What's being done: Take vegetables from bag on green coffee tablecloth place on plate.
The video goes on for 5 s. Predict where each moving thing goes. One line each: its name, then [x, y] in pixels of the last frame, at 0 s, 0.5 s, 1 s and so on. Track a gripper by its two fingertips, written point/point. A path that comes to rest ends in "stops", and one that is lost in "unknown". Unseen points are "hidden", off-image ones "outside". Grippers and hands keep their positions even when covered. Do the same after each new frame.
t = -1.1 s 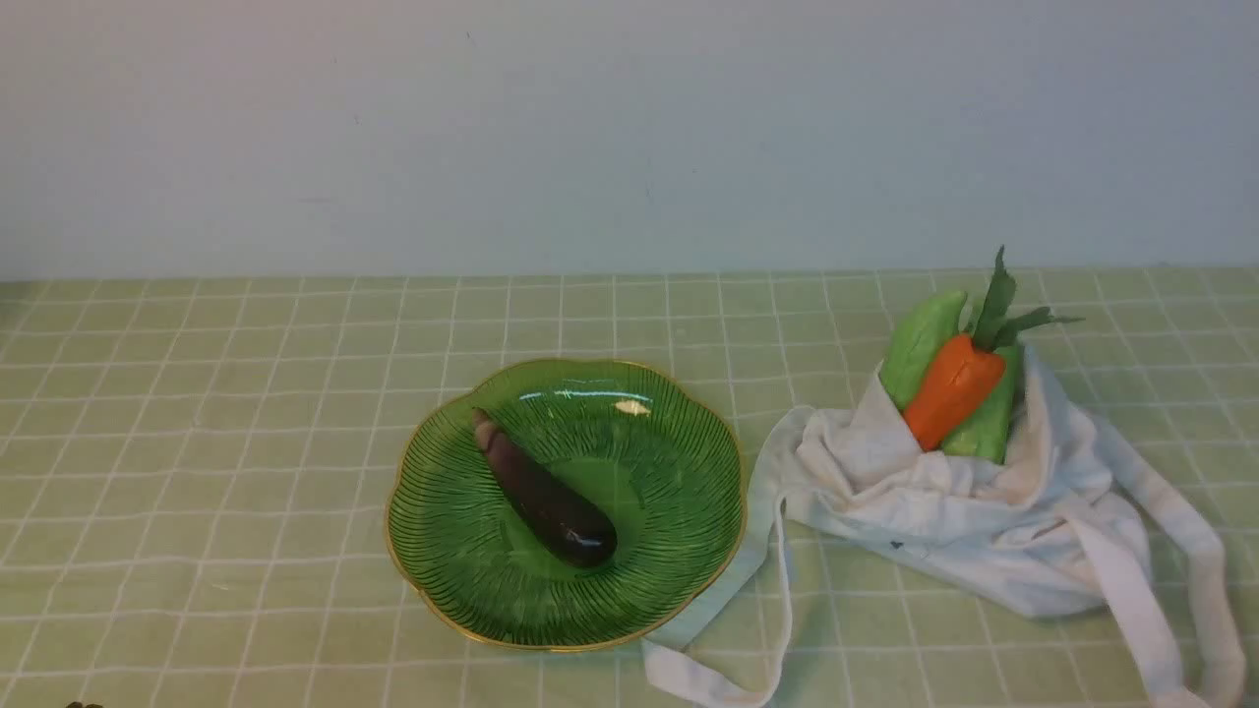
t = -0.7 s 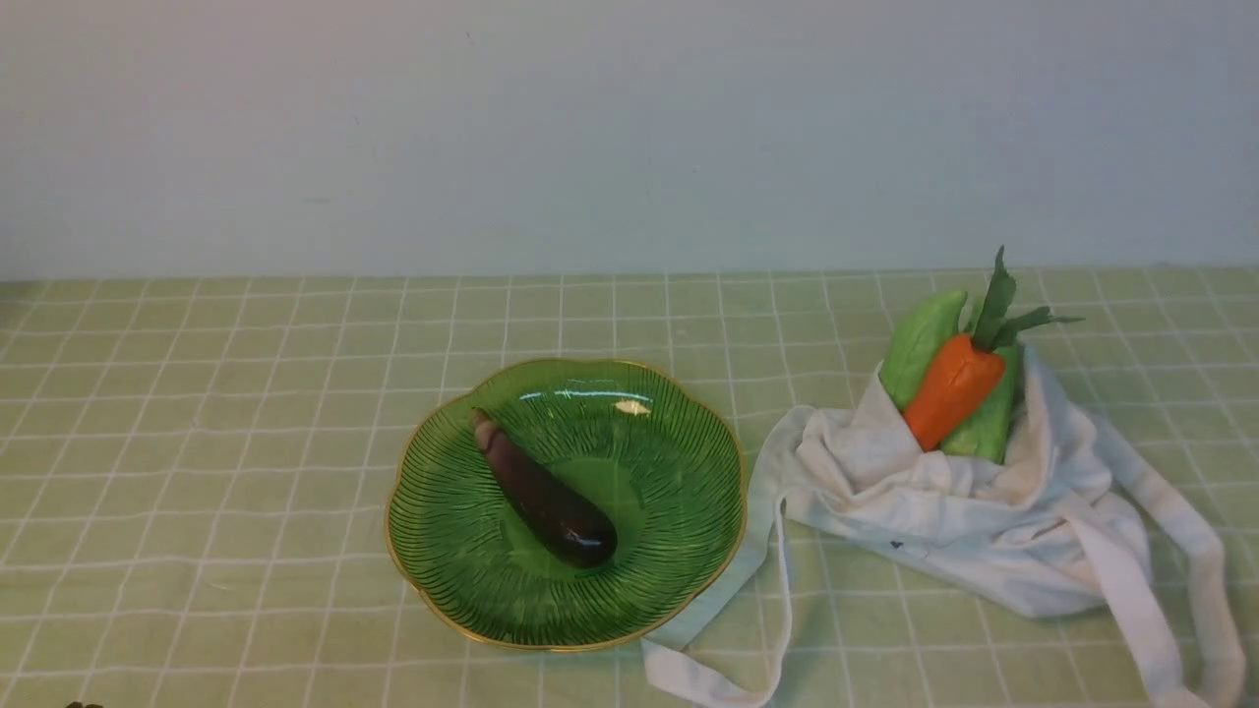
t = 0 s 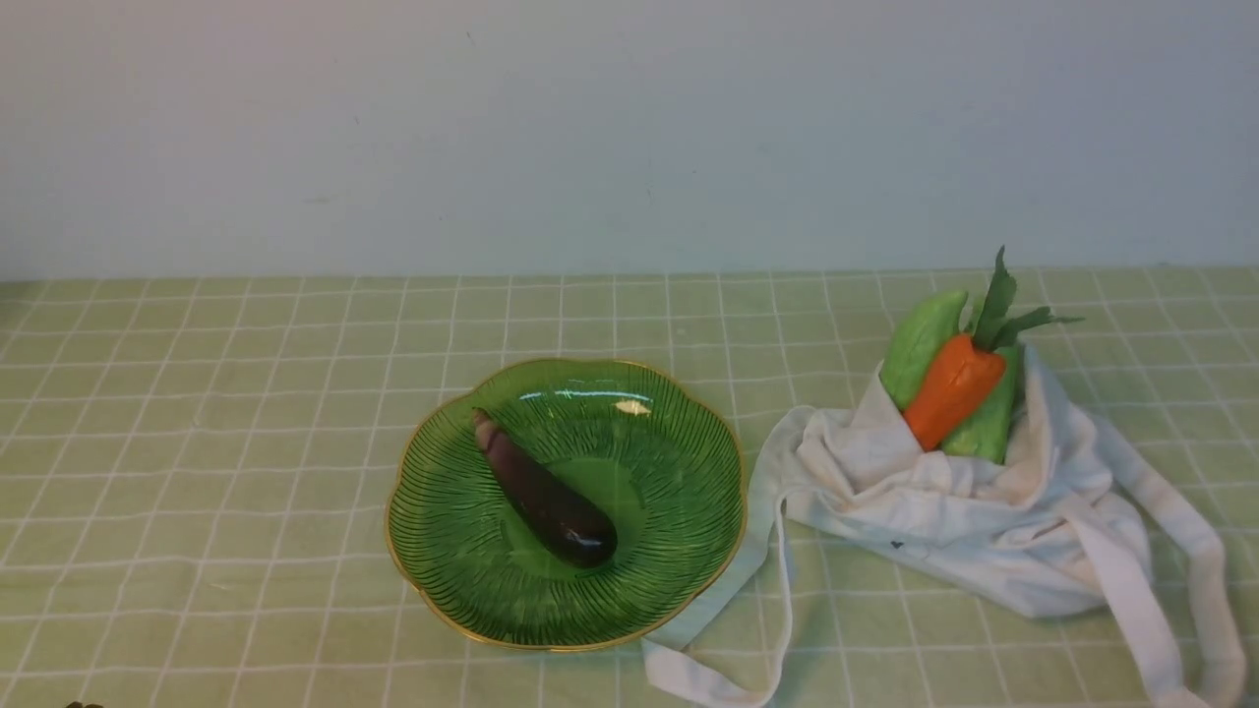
orange carrot with green leaves: [956, 387] [956, 387] [956, 387] [956, 387] [956, 387] [957, 385] [967, 365] [893, 306] [733, 373] [652, 484] [650, 510]
green gourd: [917, 366] [917, 366] [917, 366] [917, 366] [917, 366] [917, 367] [917, 376] [906, 388] [897, 395] stops
green gourd: [982, 407] [982, 407] [982, 407] [982, 407] [982, 407] [981, 407] [977, 409] [965, 408] stops
robot's right gripper: outside outside outside outside [1083, 377]/[1085, 377] [960, 377]/[1027, 384] [957, 384]/[1003, 385] [970, 235]/[1020, 236] [671, 396]/[713, 378] [659, 468]/[705, 448] [747, 323]/[822, 278]

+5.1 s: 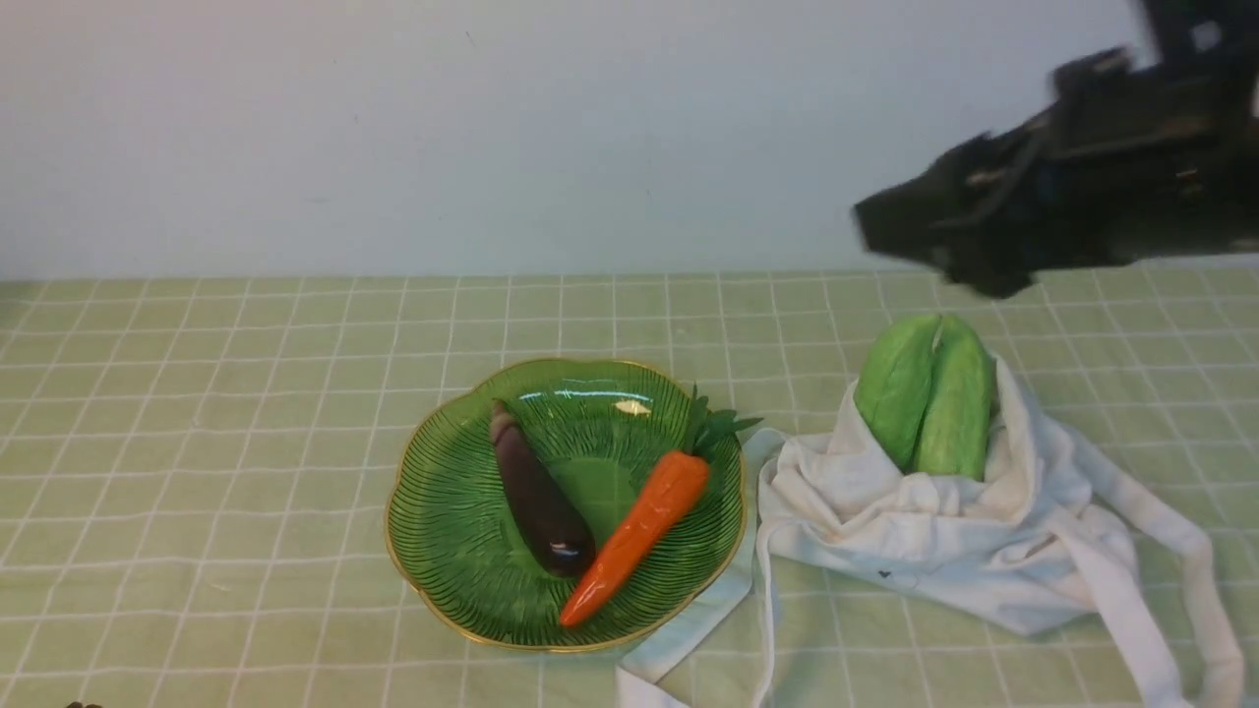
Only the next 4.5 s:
robot's right gripper: [878, 219]/[948, 183] outside outside outside outside outside outside stops

